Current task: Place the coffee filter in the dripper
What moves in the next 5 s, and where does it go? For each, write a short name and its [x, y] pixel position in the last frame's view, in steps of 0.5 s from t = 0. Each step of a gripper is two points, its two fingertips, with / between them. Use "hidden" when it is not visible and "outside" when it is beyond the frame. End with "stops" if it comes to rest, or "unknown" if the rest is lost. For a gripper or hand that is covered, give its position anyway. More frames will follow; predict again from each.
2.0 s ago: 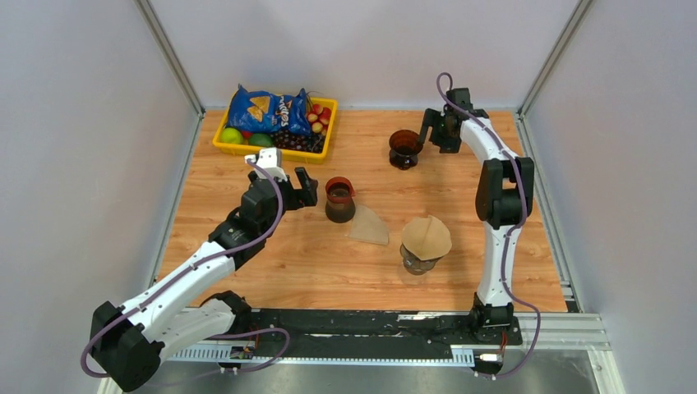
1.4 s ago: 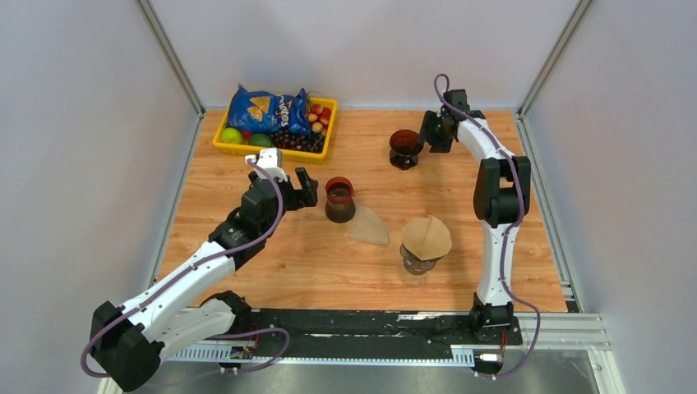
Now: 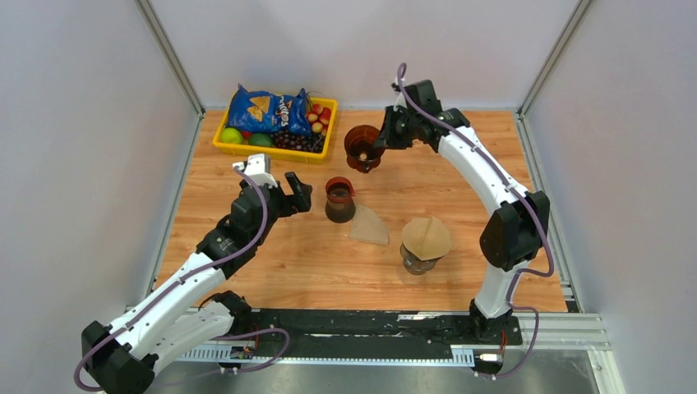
dark amber coffee dripper: [364, 148] [339, 171] [340, 175] stops
robot's left gripper: [279, 190]/[309, 185] [279, 191]/[309, 187] [279, 192]/[308, 188] [279, 193]/[309, 188] [279, 193]/[309, 188] [279, 193]/[309, 188] [281, 191]/[310, 186] [294, 181]/[323, 176] [302, 177]/[331, 173] [291, 168]/[320, 164] [264, 203]/[293, 196]
robot's right gripper: [376, 145]/[377, 145] [352, 167]/[353, 167] [352, 172]/[354, 172] [349, 175]/[351, 175] [348, 173]/[353, 173] [344, 168]/[360, 168] [361, 149]/[393, 149] [394, 174]/[428, 175] [397, 180]/[430, 181] [377, 200]/[404, 198] [364, 222]/[386, 216]

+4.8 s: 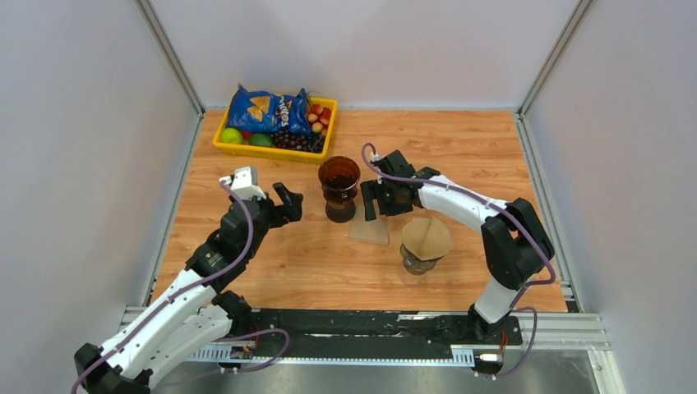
brown paper coffee filter: [369, 226] [369, 226] [369, 226] [371, 224] [386, 215] [397, 211] [397, 211] [397, 206] [396, 196] [386, 181] [372, 174]
robot's left gripper: [271, 200]/[299, 194] [253, 207]/[282, 198] [246, 208]/[275, 198] [244, 209]/[273, 198] [242, 210]/[271, 199] [243, 209]/[272, 198] [244, 209]/[272, 197] [243, 209]/[272, 197] [243, 209]/[272, 197] [260, 199]/[287, 193] [328, 170]/[346, 178]
robot's right gripper: [367, 218]/[390, 213] [368, 223]/[391, 216] [376, 222]/[399, 216] [383, 217]/[406, 211] [398, 209]/[422, 207] [406, 191]/[430, 192] [397, 205]/[419, 204] [401, 206]/[403, 206] [403, 195]/[403, 195] [411, 158]/[411, 158] [379, 166]/[379, 166]

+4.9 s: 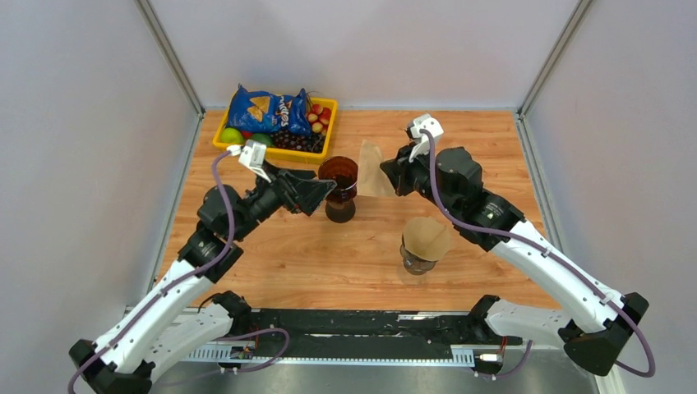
brown paper coffee filter: [375, 172] [366, 179] [361, 179] [353, 179] stops
robot's left gripper: [315, 172]/[335, 180] [353, 177]/[362, 182] [357, 179]/[357, 179] [346, 182]/[346, 182] stops
robot's right gripper: [383, 163]/[383, 163] [373, 168]/[373, 168] [363, 177]/[391, 166] [383, 174]/[419, 166] [372, 188]/[404, 174] [381, 181]/[415, 169] [369, 188]/[401, 173] [374, 183]/[406, 169] stops

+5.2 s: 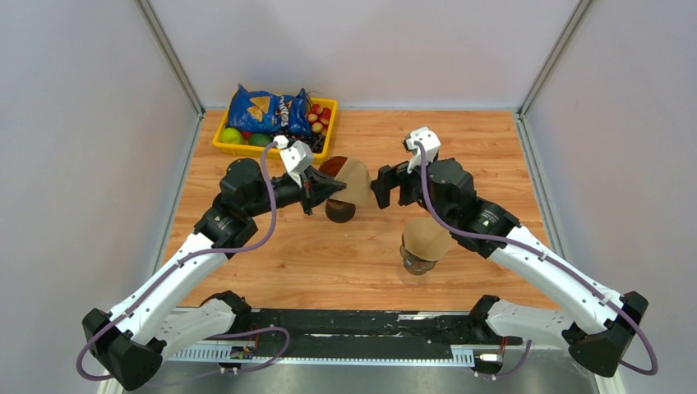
brown paper coffee filter: [351, 182] [352, 187] [352, 186] [353, 185] [352, 185] [352, 185] [352, 185] [354, 188] [357, 200] [360, 212] [361, 212]
robot's left gripper: [345, 184]/[345, 184] [346, 184]/[346, 184] [347, 185]/[347, 185] [347, 186]/[347, 186] [347, 186]/[347, 186] [346, 187]/[346, 187] [346, 187]/[346, 187] [348, 189]/[348, 189] [353, 199]/[353, 199] [356, 209]/[356, 209] [356, 210]/[356, 210]
robot's right gripper: [371, 182]/[403, 168] [368, 188]/[398, 170] [367, 189]/[396, 170] [381, 183]/[414, 168] [375, 187]/[408, 173] [377, 185]/[409, 172] [374, 189]/[405, 174] [371, 192]/[400, 175] [361, 200]/[386, 178] [358, 210]/[375, 186] [361, 207]/[365, 200]

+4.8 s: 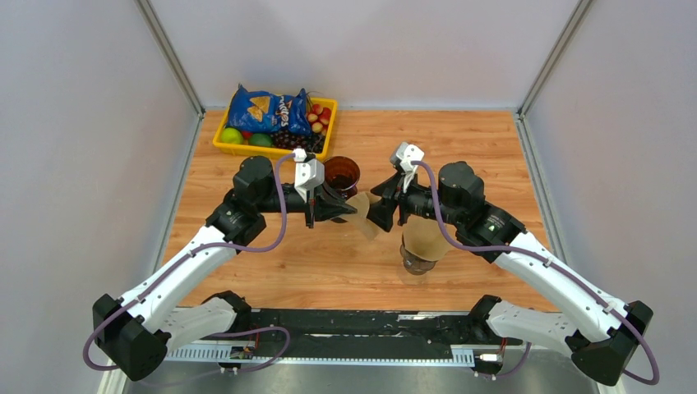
brown paper coffee filter: [360, 213] [363, 211] [366, 195] [384, 157] [380, 157] [376, 157] [372, 159] [367, 158] [366, 161] [365, 164] [361, 164]
robot's left gripper: [356, 210]/[356, 210] [356, 210]/[356, 210] [344, 176]/[356, 206] [343, 148]/[366, 168] [354, 152]/[380, 169] [348, 150]/[375, 167] [347, 147]/[373, 159] [343, 142]/[369, 151] [346, 148]/[364, 155] [352, 153]/[356, 155] [349, 152]/[350, 152]
robot's right gripper: [359, 210]/[370, 191] [361, 208]/[361, 208] [369, 192]/[369, 192] [385, 155]/[385, 155] [380, 156]/[380, 156] [376, 158]/[376, 158] [374, 155]/[374, 155] [372, 159]/[372, 159] [376, 161]/[376, 161] stops

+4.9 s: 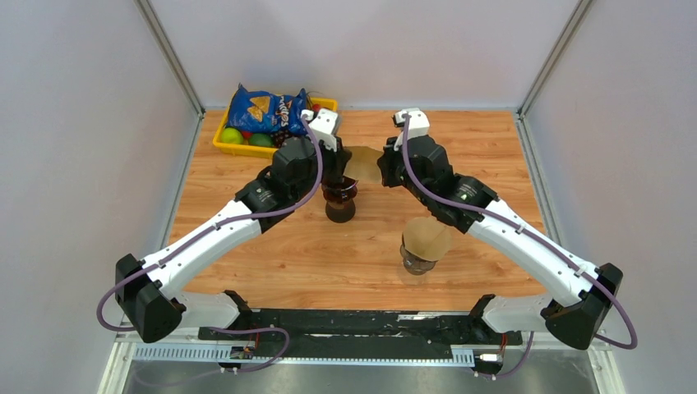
brown paper coffee filter: [363, 164] [350, 163] [341, 176] [341, 175] [345, 169] [347, 167] [347, 167] [346, 167] [347, 167] [346, 169] [337, 173]
robot's left gripper: [348, 152]/[350, 152] [348, 155]/[348, 155] [336, 170]/[336, 170] [335, 168]/[335, 168] [338, 174]/[338, 174] [339, 171]/[344, 172] [333, 170]/[349, 174] [327, 159]/[347, 163] [337, 146]/[356, 151] [354, 162]/[361, 164] [338, 167]/[345, 169]
robot's right gripper: [380, 161]/[380, 161] [355, 169]/[374, 162] [376, 170]/[410, 162] [389, 172]/[424, 167] [391, 172]/[427, 166] [391, 172]/[427, 166] [391, 171]/[427, 166] [392, 171]/[427, 166] [395, 171]/[431, 167] stops

